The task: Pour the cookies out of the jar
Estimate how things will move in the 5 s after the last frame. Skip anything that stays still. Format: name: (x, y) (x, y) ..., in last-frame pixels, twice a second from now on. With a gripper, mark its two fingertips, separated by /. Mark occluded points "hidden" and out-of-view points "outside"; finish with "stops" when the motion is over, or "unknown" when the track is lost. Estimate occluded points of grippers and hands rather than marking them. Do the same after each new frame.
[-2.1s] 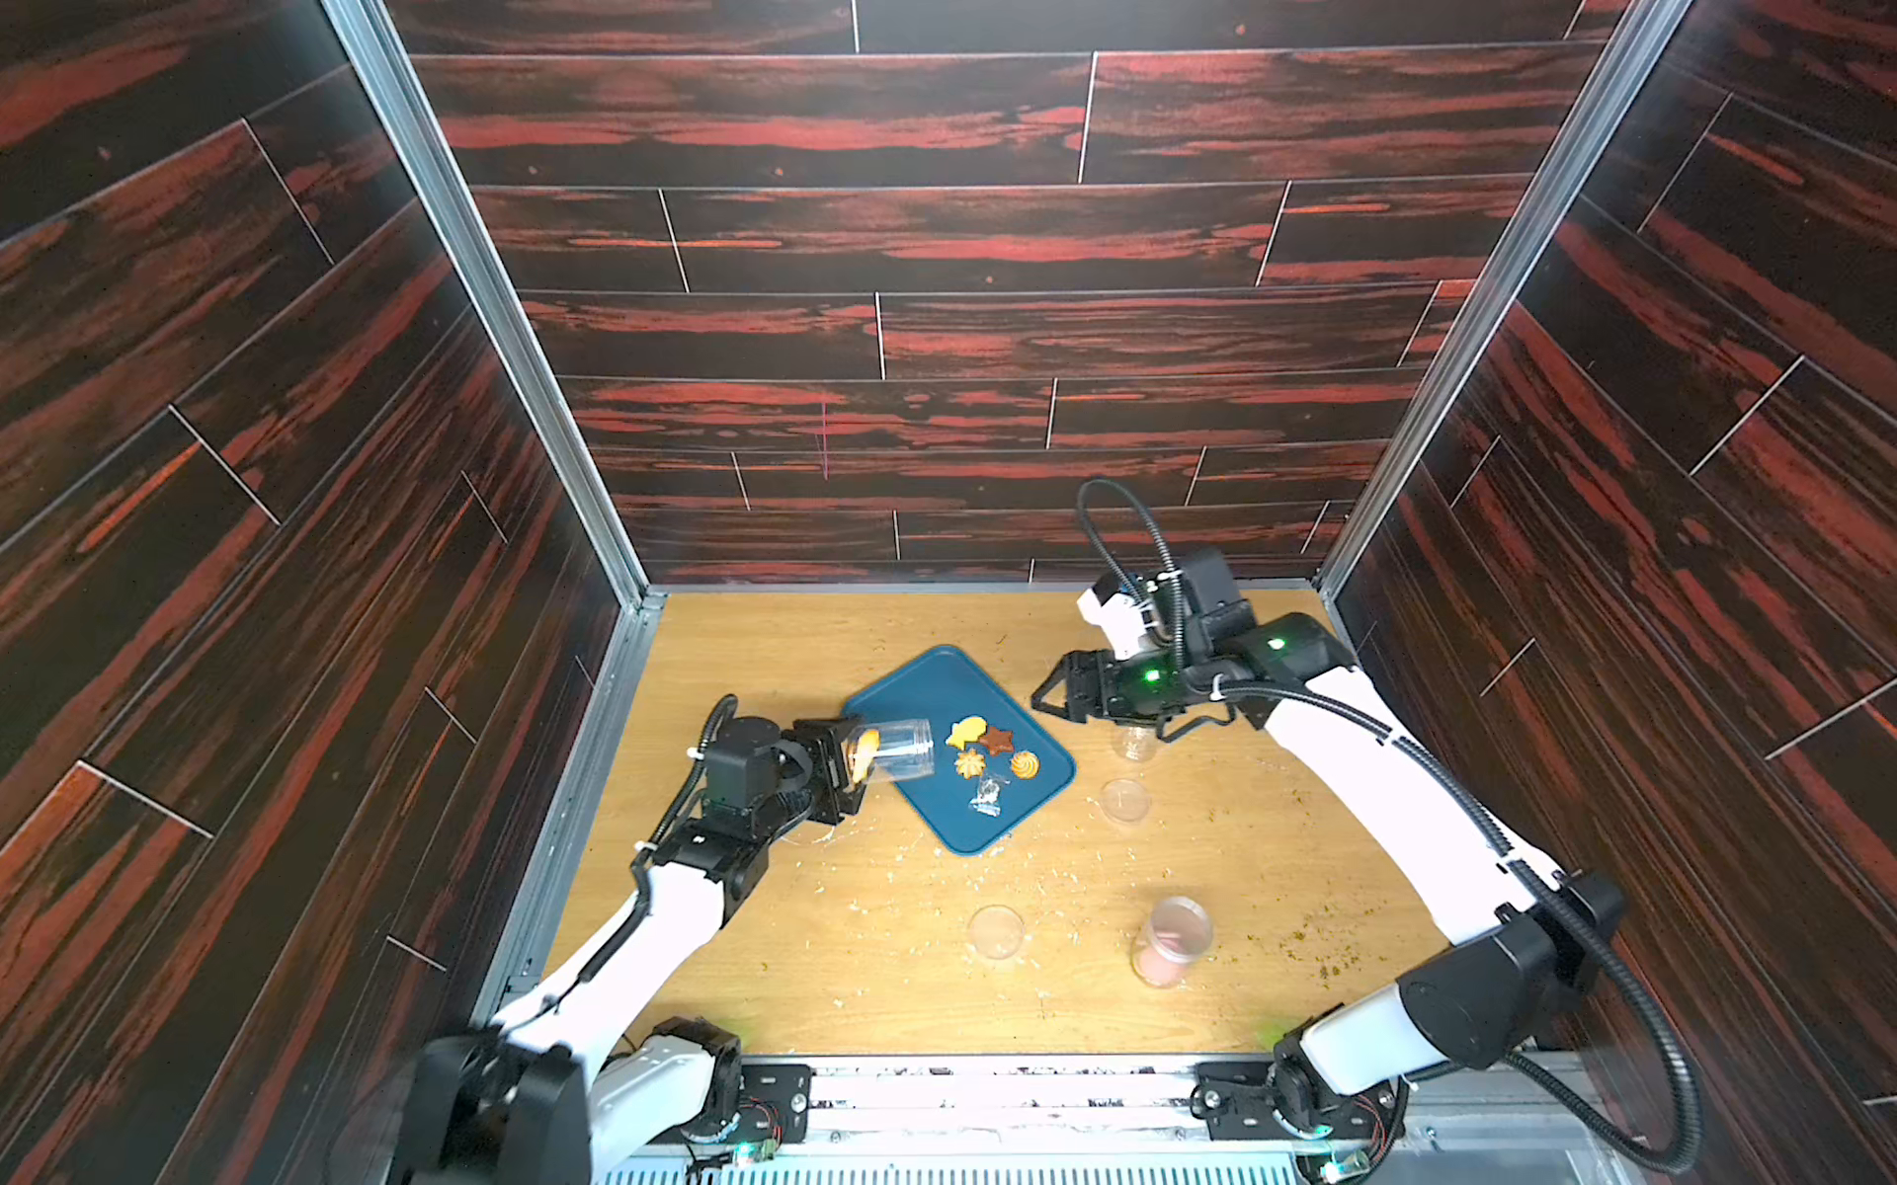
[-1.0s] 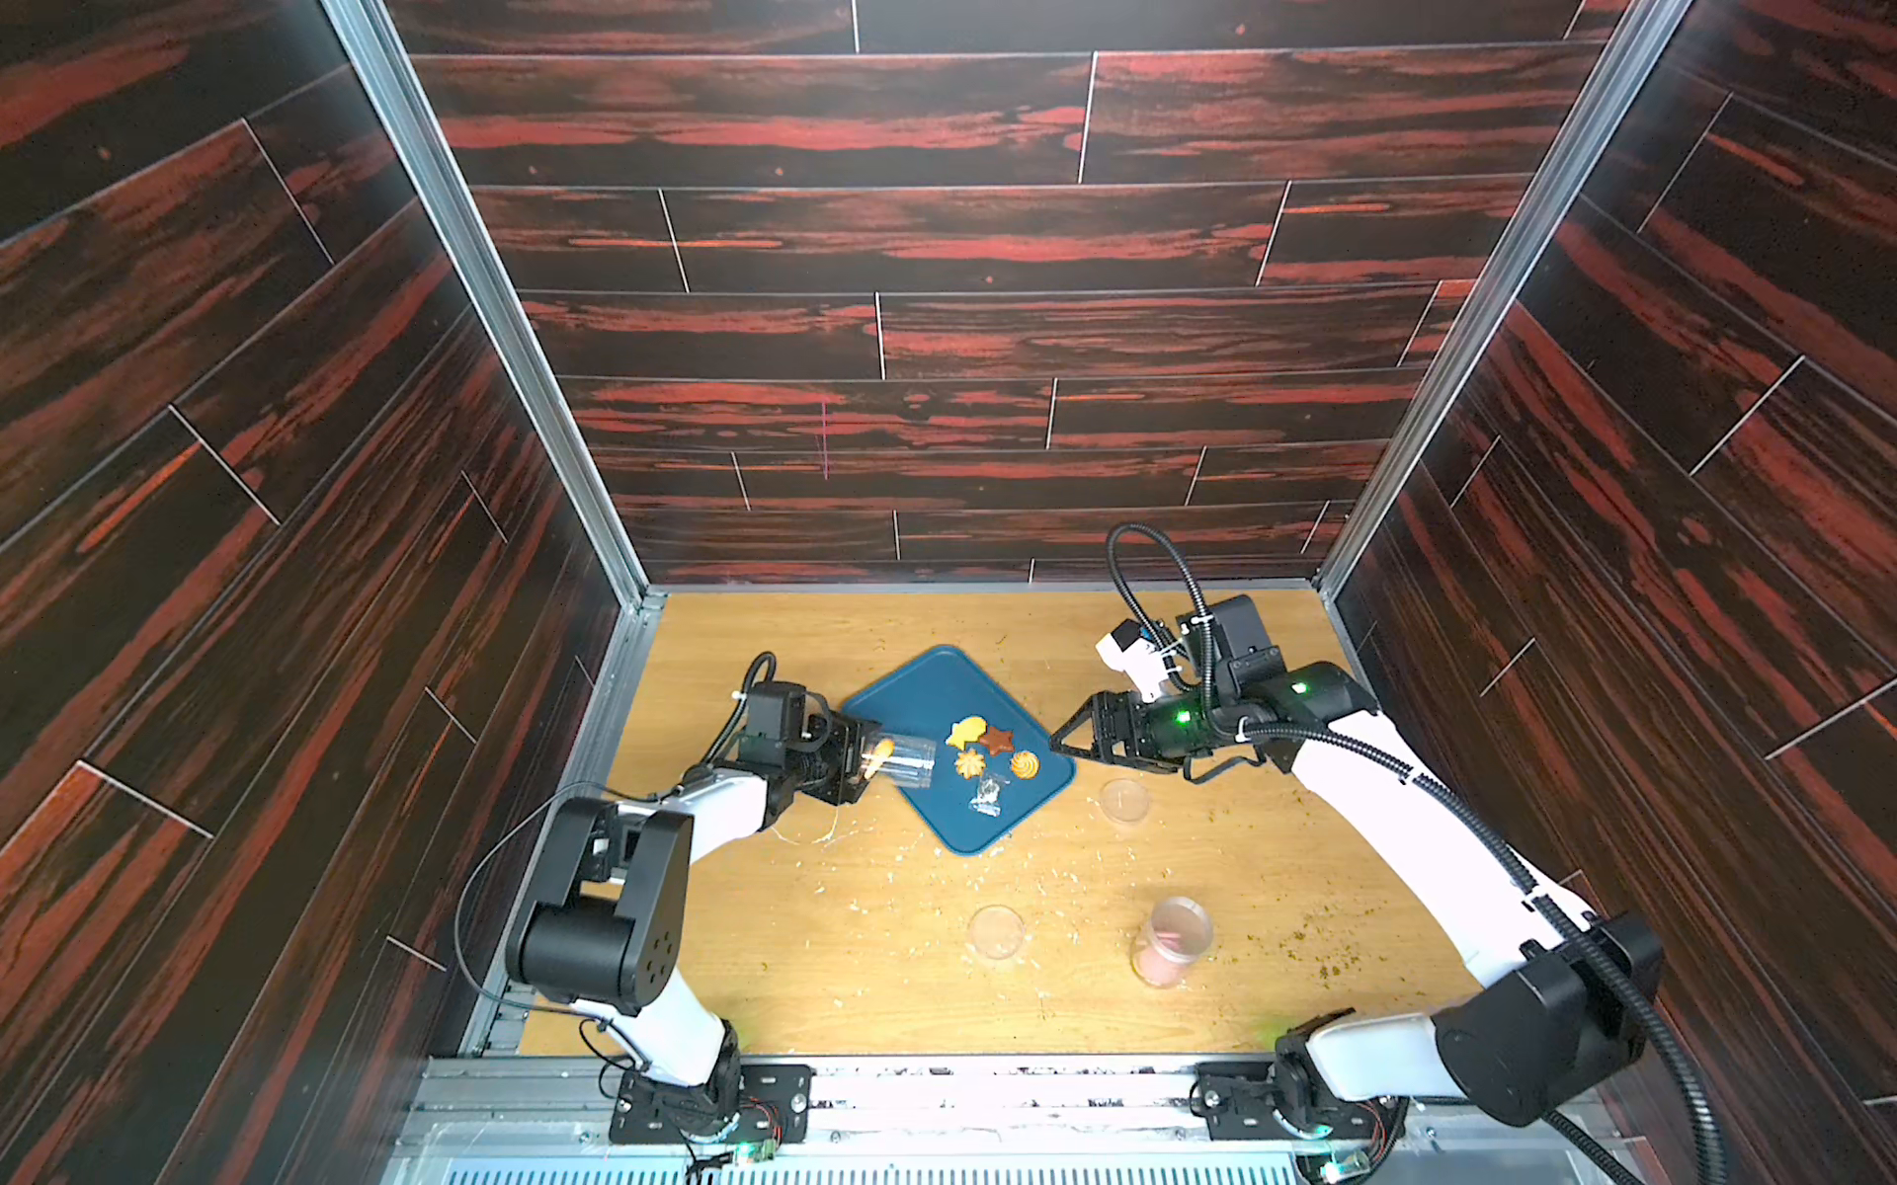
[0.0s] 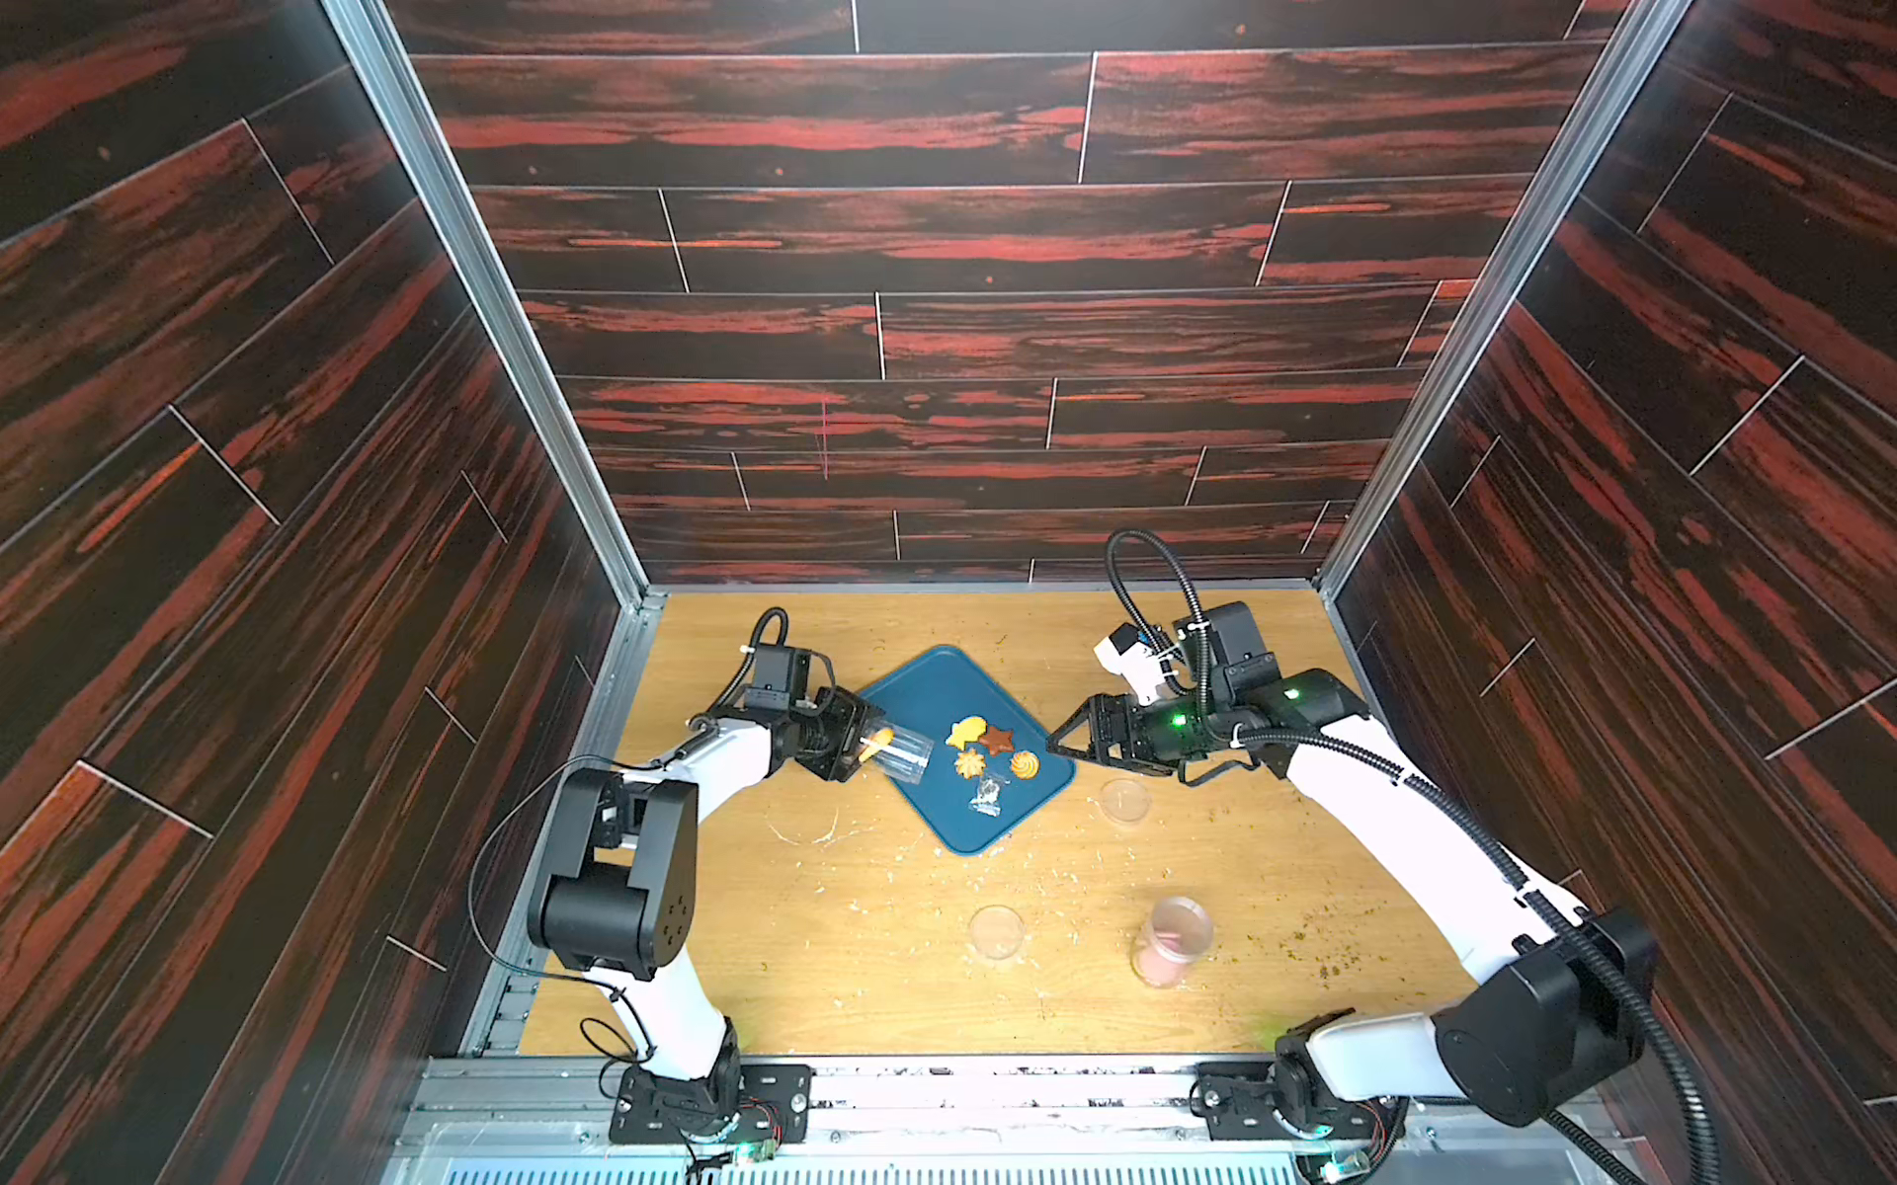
clear plastic jar: (889, 752) (887, 755) (883, 757) (879, 742) (888, 724) (899, 718) (901, 722) (895, 729) (898, 728) (910, 719) (925, 711)
round orange cookie: (877, 741) (875, 743) (873, 745) (870, 729) (894, 723) (929, 747) (953, 791) stops
yellow shaped cookie: (865, 750) (863, 752) (859, 754) (857, 738) (882, 732) (915, 744) (936, 761) stops
robot's left gripper: (866, 754)/(882, 713) (861, 755)/(880, 716) (854, 758)/(876, 720) (853, 731)/(877, 694) (855, 722)/(884, 689) (871, 711)/(903, 682) (872, 716)/(903, 687) (864, 719)/(898, 692) (869, 710)/(908, 689) (872, 701)/(913, 683) (896, 677)/(941, 667)

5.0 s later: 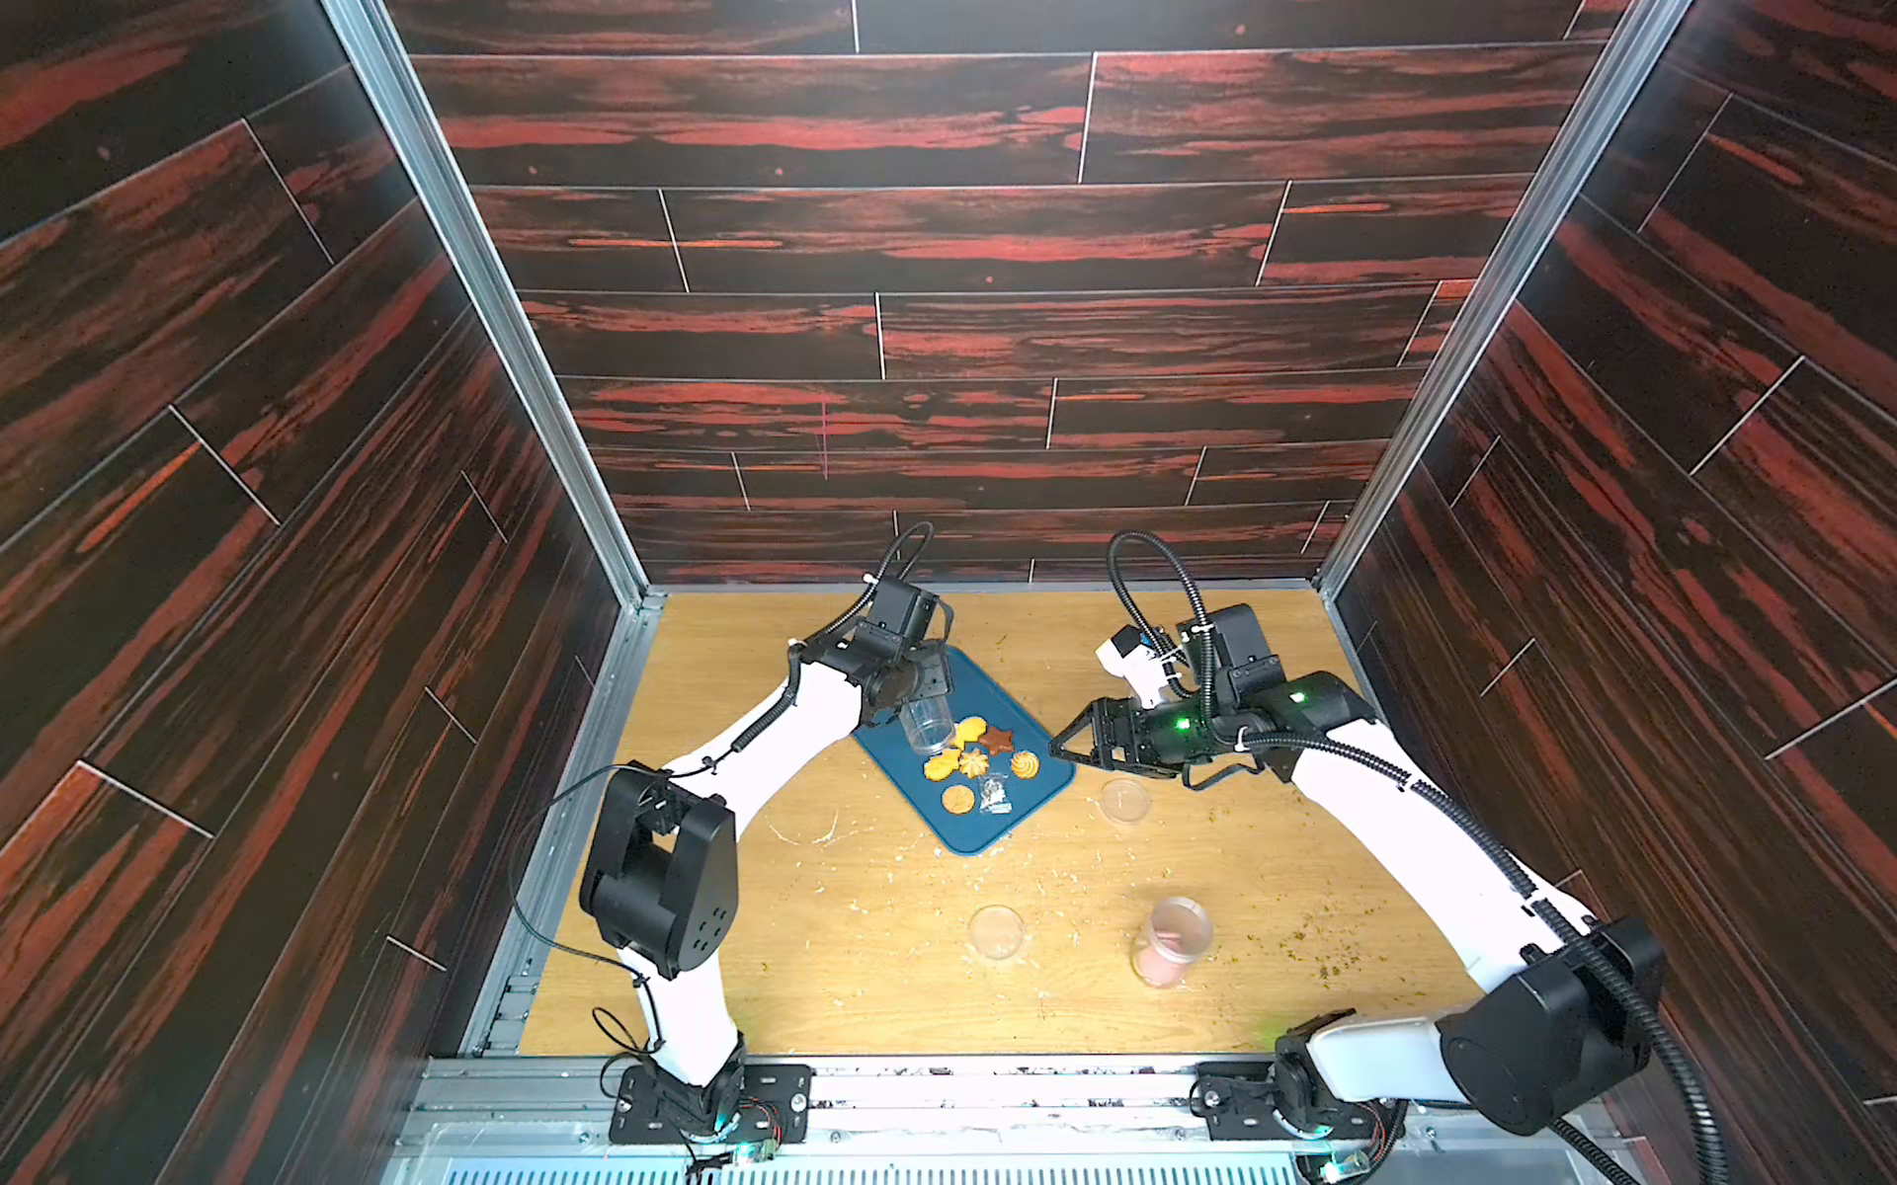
robot's left gripper: (896, 677)/(941, 667) (896, 680)/(943, 673) (900, 677)/(947, 669) (881, 704)/(904, 667) (908, 708)/(918, 665) (872, 708)/(904, 678) (878, 696)/(919, 679) (877, 712)/(920, 696) (877, 713)/(918, 697) (899, 705)/(944, 697) (904, 675)/(951, 671)

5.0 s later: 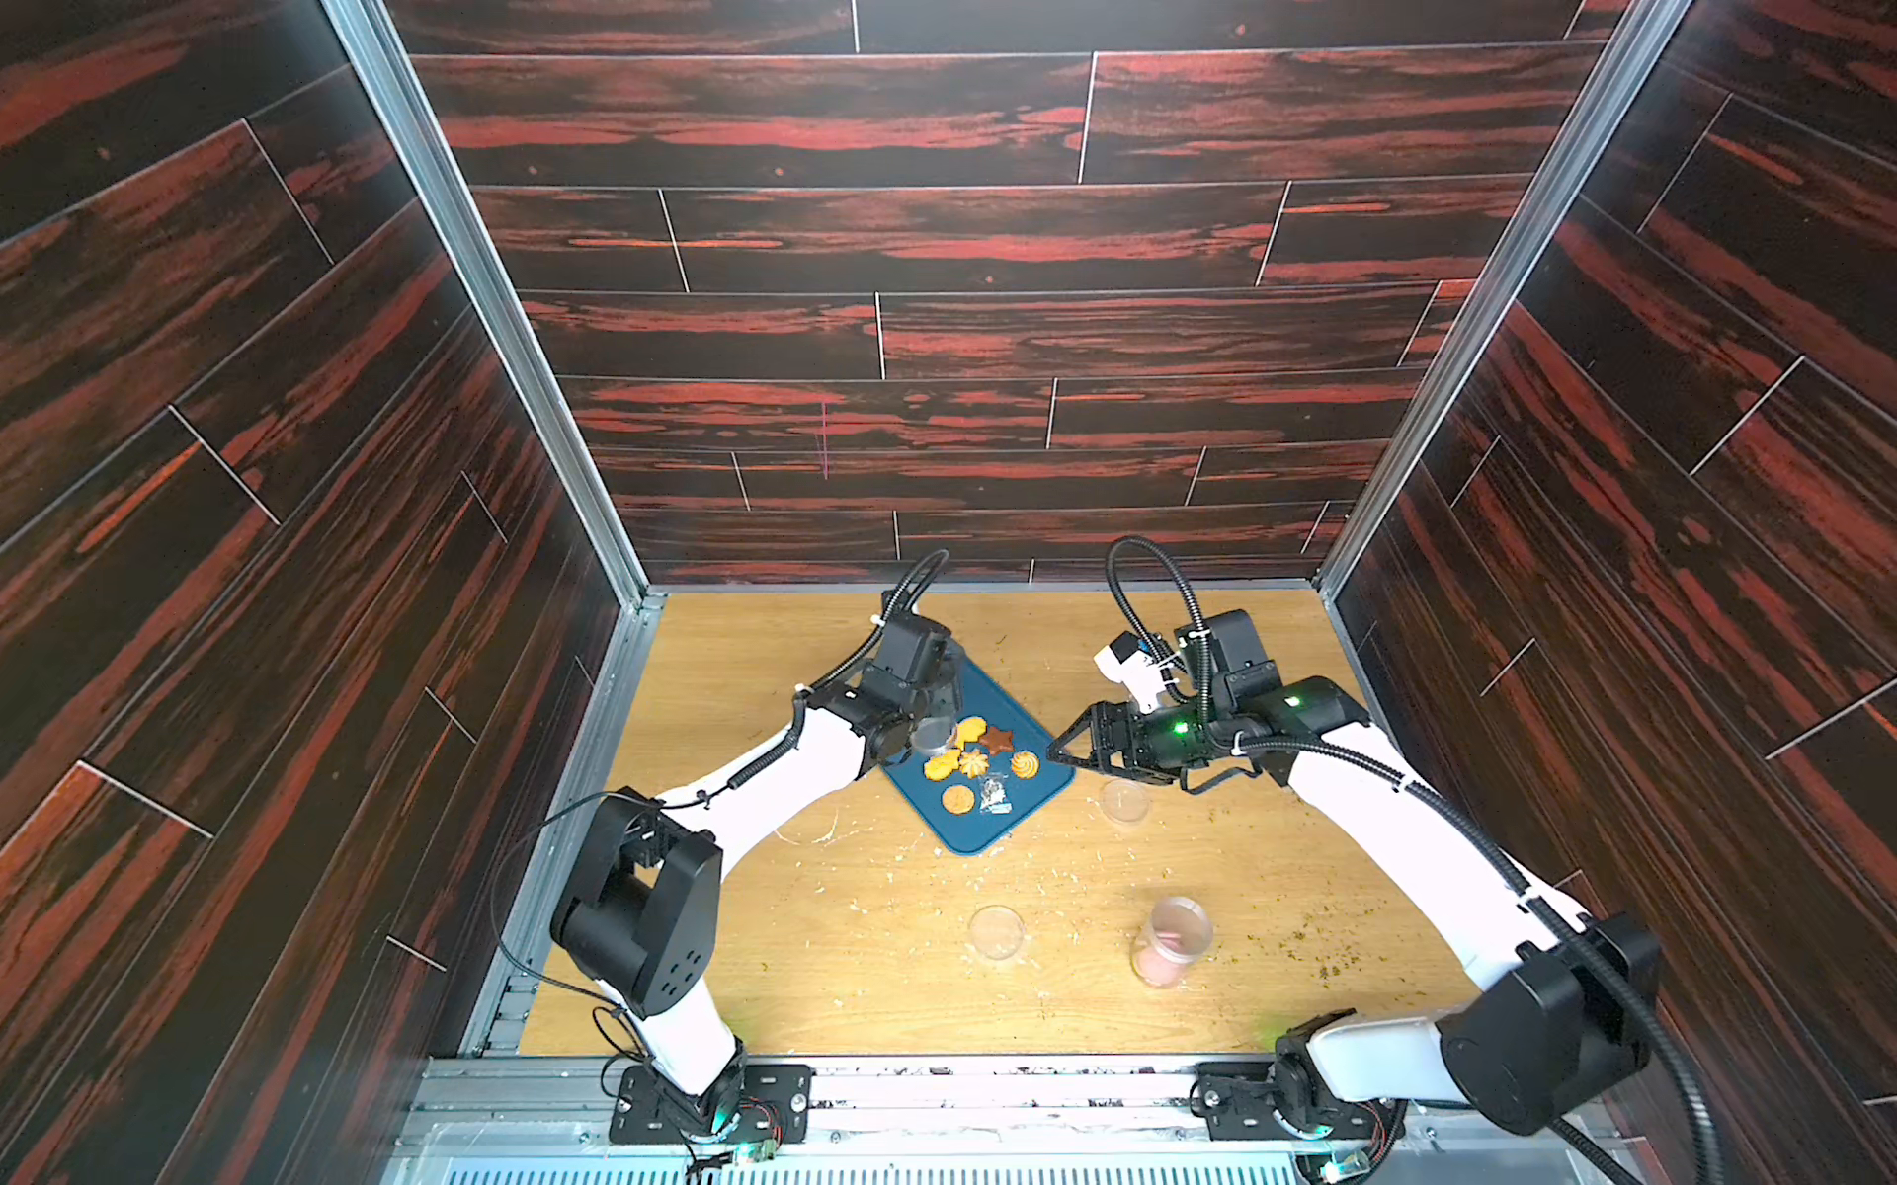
clear plastic jar: (934, 714) (934, 695) (932, 694) (934, 690) (928, 662) (919, 617) (919, 586) (990, 679) (1046, 733) (1050, 757) (1052, 759)
pale rectangular cookie: hidden (934, 708) (932, 717) (934, 710) (937, 675) (943, 617) (952, 571) (978, 676) (1022, 740) (1027, 773) (1026, 782)
robot's left gripper: (904, 675)/(951, 671) (882, 662)/(933, 651) (901, 677)/(948, 668) (901, 671)/(952, 663) (897, 657)/(945, 641) (875, 639)/(880, 597) (896, 612)/(873, 572) (908, 596)/(881, 557) (884, 664)/(893, 618) (884, 742)/(926, 718) (875, 751)/(919, 731)
robot's right gripper: (1053, 752)/(1094, 760) (1052, 750)/(1092, 758) (1050, 753)/(1090, 760) (1052, 756)/(1094, 760) (1050, 752)/(1090, 757) (1049, 748)/(1089, 754) (1046, 745)/(1086, 753) (1049, 726)/(1092, 733) (1046, 702)/(1094, 712) (1048, 700)/(1107, 730) (1050, 717)/(1103, 761)

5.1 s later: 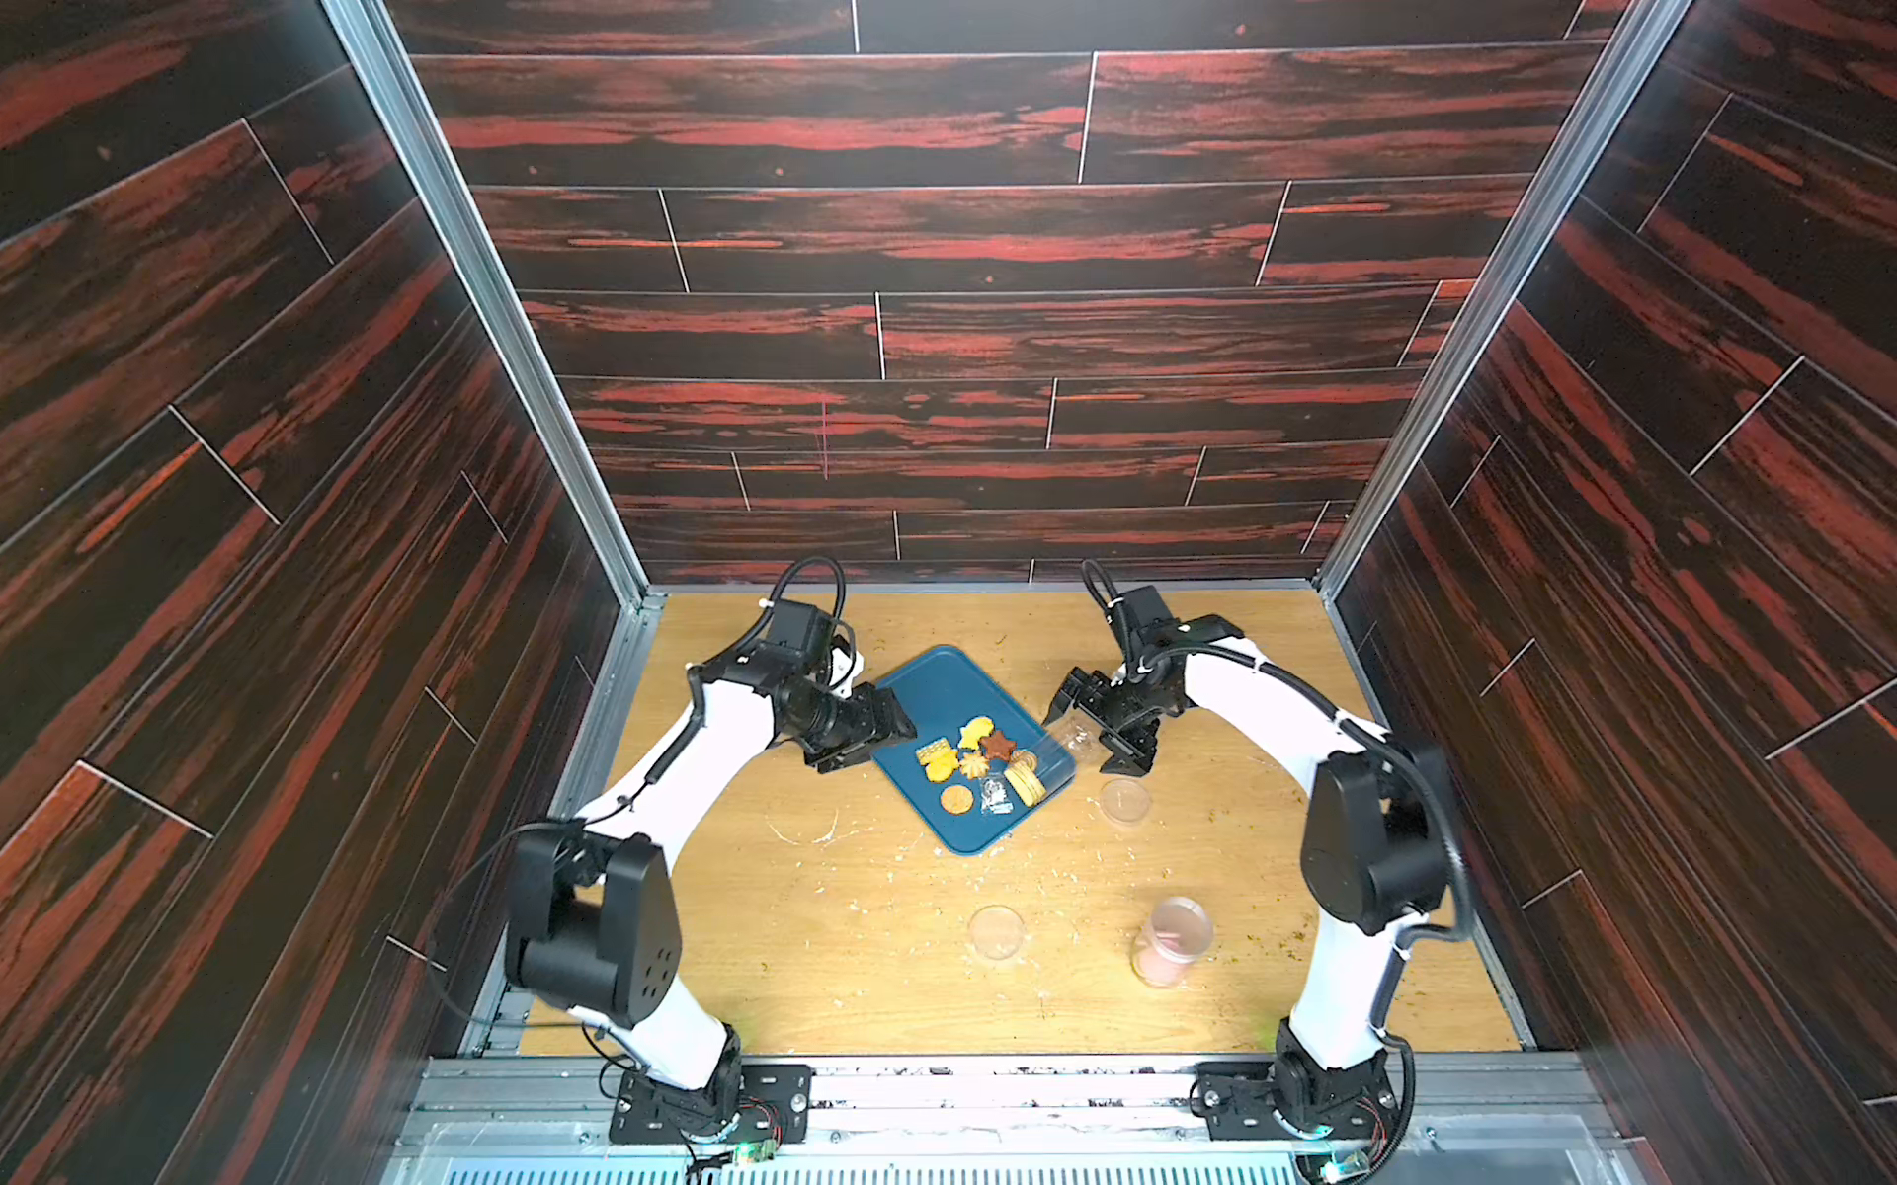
clear plastic jar: (1052, 758) (1048, 760) (1048, 761) (1046, 763) (1037, 741) (1029, 682) (984, 687) (1014, 668) (997, 691) (987, 696) (982, 700)
pale rectangular cookie: (1026, 782) (1026, 783) (1027, 785) (1030, 787) (1030, 768) (1026, 709) hidden (1005, 684) (978, 714) (963, 716) (956, 718)
robot's left gripper: (872, 755)/(916, 735) (853, 780)/(899, 759) (844, 787)/(890, 765) (838, 797)/(884, 775) (835, 798)/(882, 776) (837, 813)/(880, 785) (837, 812)/(879, 781) (838, 814)/(880, 783) (839, 810)/(881, 779) (851, 744)/(893, 716) (880, 710)/(919, 683)
robot's right gripper: (1050, 718)/(1104, 762) (1040, 703)/(1094, 743) (1032, 721)/(1083, 755) (1037, 732)/(1075, 751) (1024, 719)/(1066, 728) (1014, 636)/(1059, 635) (959, 642)/(1007, 630) (1006, 614)/(1038, 631) (973, 655)/(982, 699) (960, 661)/(967, 706) (957, 653)/(970, 697)

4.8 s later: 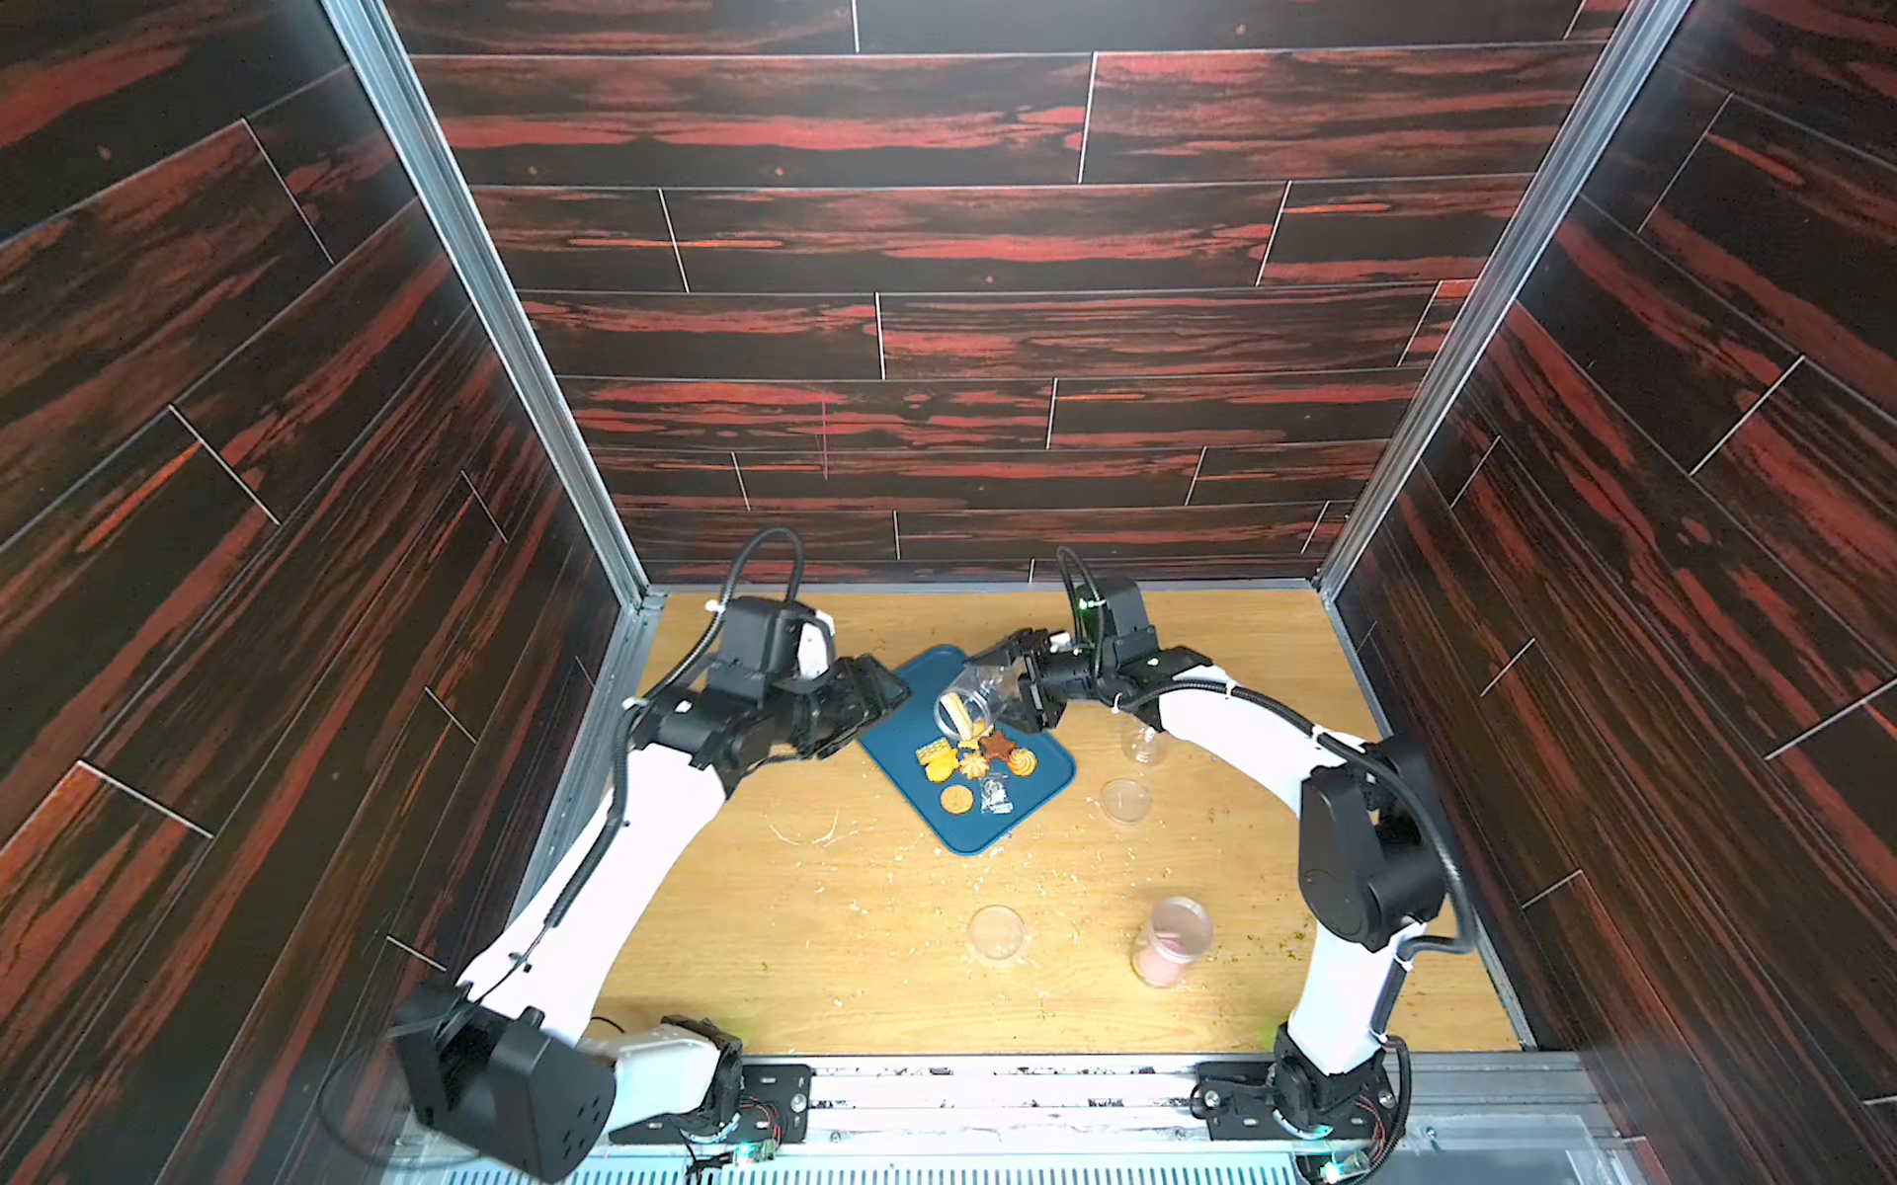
clear plastic jar: (981, 699) (983, 702) (984, 705) (980, 652) (976, 690) (978, 710) (991, 709) (1004, 707) (1013, 699) stops
pale rectangular cookie: (954, 717) (957, 720) (960, 723) (975, 661) hidden hidden hidden (992, 728) stops
robot's left gripper: (872, 718)/(912, 691) (888, 681)/(925, 652) (887, 699)/(921, 667) (835, 747)/(871, 714) (816, 795)/(855, 762) (817, 822)/(857, 788) (874, 768)/(903, 742) (945, 721)/(966, 695) (951, 728)/(974, 702) (900, 701)/(940, 673) (959, 705)/(997, 679)
robot's right gripper: (967, 657)/(979, 701) (931, 682)/(943, 727) (972, 659)/(982, 702) (968, 654)/(1018, 638) (962, 662)/(1008, 644) (949, 681)/(995, 670) (1004, 603)/(1044, 626) (994, 645)/(1028, 677) (991, 634)/(1025, 668) (1005, 626)/(1040, 658) (991, 634)/(1028, 662)

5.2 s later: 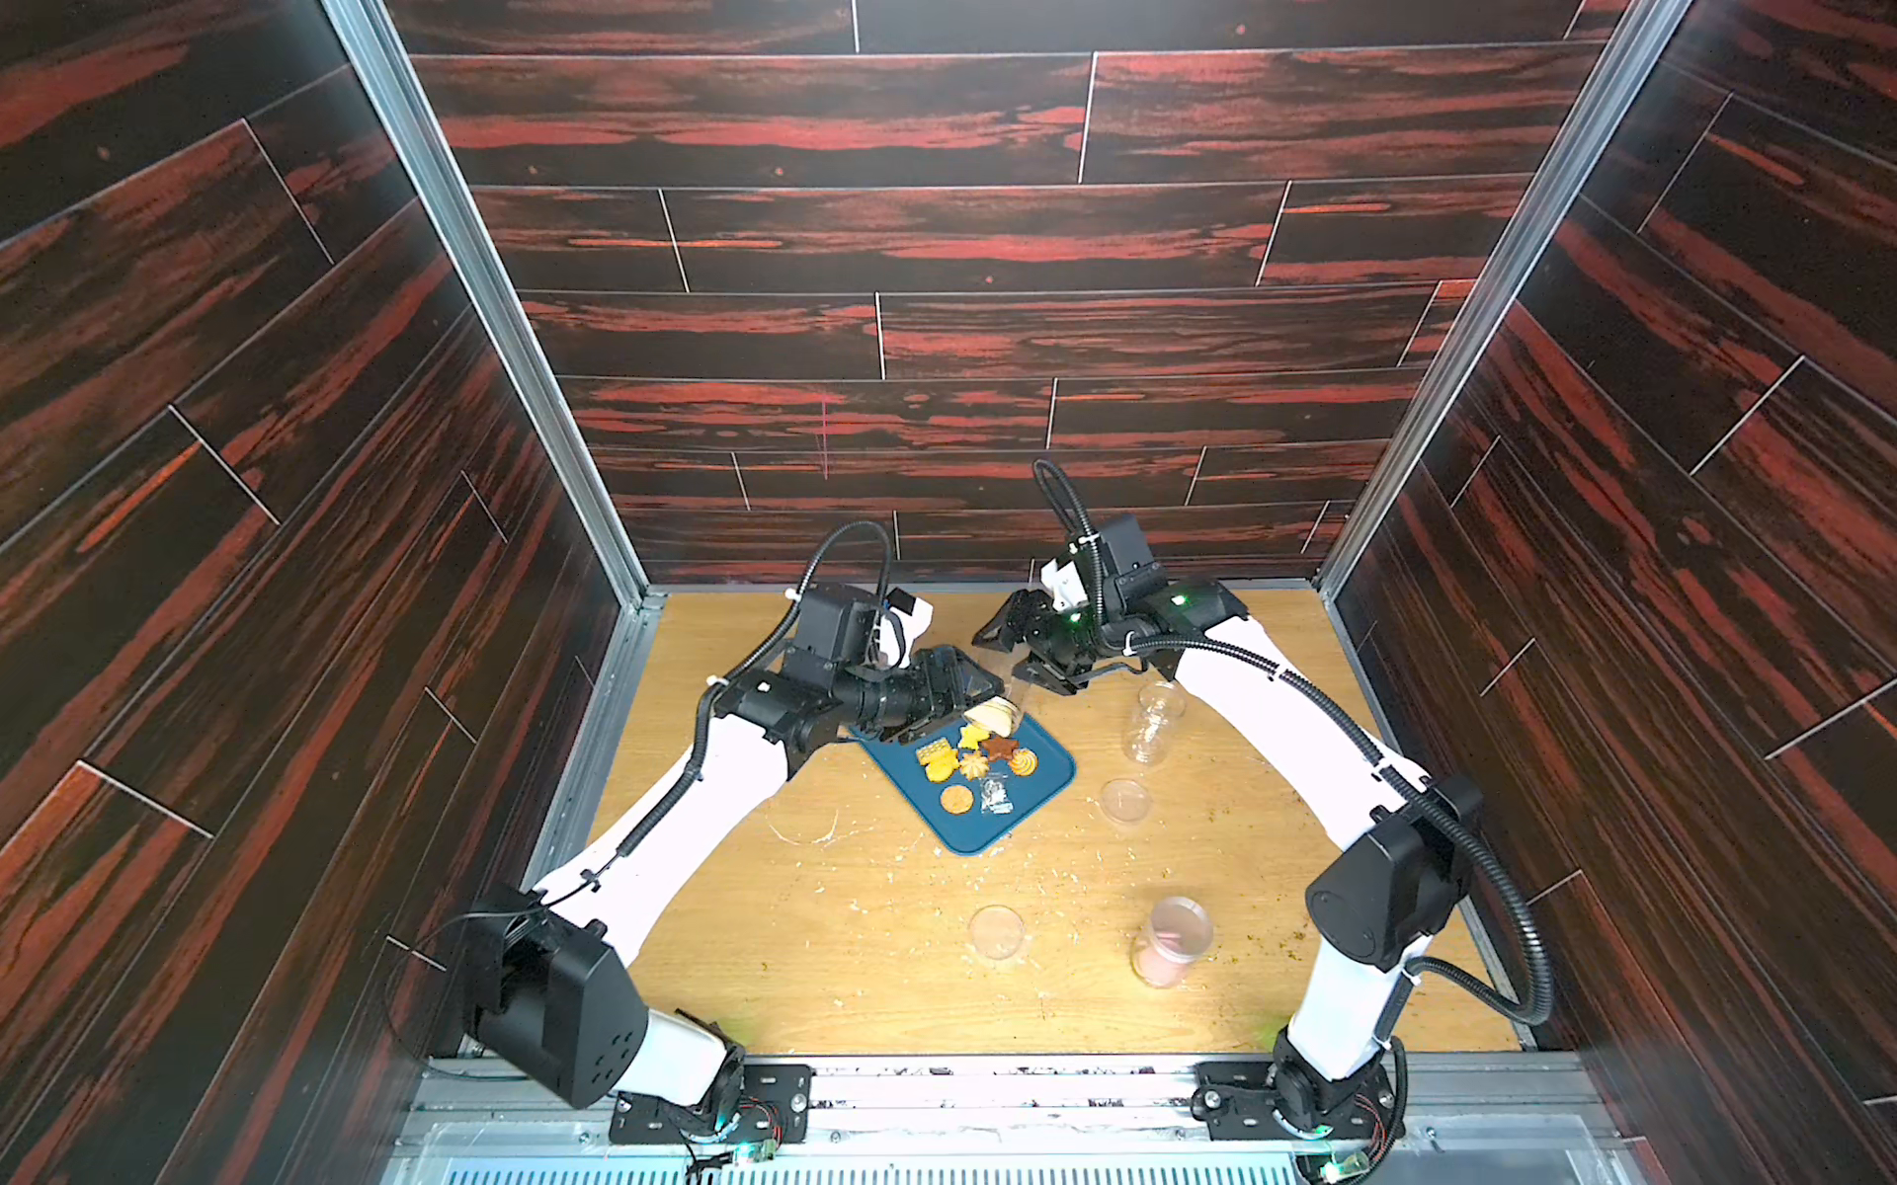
clear plastic jar: (1005, 690) (978, 699) (974, 688) (970, 678) (986, 678) (991, 677) (980, 673) (928, 708) (916, 811) (868, 844) (836, 838)
pale rectangular cookie: (993, 714) (966, 729) (966, 723) (966, 718) hidden hidden (984, 803) (984, 803) (984, 803) (984, 803) hidden
robot's left gripper: (963, 710)/(1002, 687) (978, 708)/(1014, 687) (982, 708)/(1014, 689) (966, 697)/(1000, 675) (977, 694)/(1013, 689) (982, 680)/(1016, 703) (981, 667)/(1017, 690) (921, 734)/(957, 717) (950, 815)/(965, 768) (867, 822)/(850, 774) (848, 843)/(831, 797)
robot's right gripper: (981, 633)/(1017, 663) (955, 644)/(989, 676) (956, 641)/(998, 677) (1032, 666)/(1076, 698) (1050, 585)/(1080, 618) (1023, 596)/(1061, 619) (1036, 602)/(1081, 624) (1048, 653)/(1095, 675) (1026, 720)/(1074, 674) (960, 766)/(999, 726) (880, 849)/(909, 808)

